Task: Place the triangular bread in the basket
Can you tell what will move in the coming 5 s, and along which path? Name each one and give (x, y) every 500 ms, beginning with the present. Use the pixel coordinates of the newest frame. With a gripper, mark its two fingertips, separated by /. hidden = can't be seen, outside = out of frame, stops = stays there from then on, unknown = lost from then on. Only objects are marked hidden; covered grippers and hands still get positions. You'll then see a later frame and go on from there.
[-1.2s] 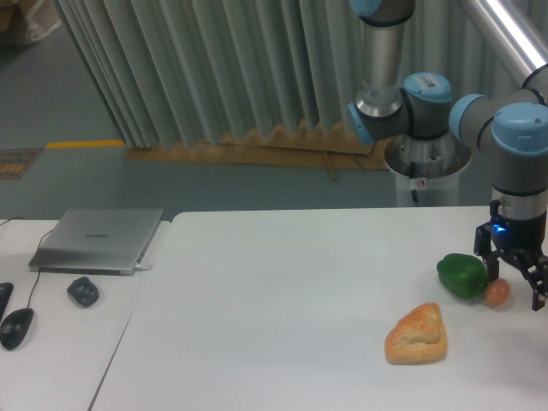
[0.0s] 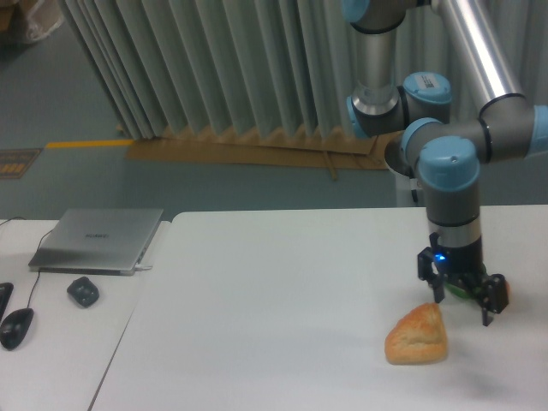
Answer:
triangular bread: (418, 337) (418, 337) (418, 337) (418, 337) (418, 337) (420, 341) (454, 332) (491, 320) (527, 310) hidden hidden
gripper: (487, 321)/(441, 300) (458, 330)/(415, 314) (456, 333)/(414, 317) (429, 337)/(390, 318) (438, 337)/(398, 318) (436, 338)/(419, 330) (437, 325)/(431, 322) (489, 305)/(481, 302) outside/(540, 300) outside outside

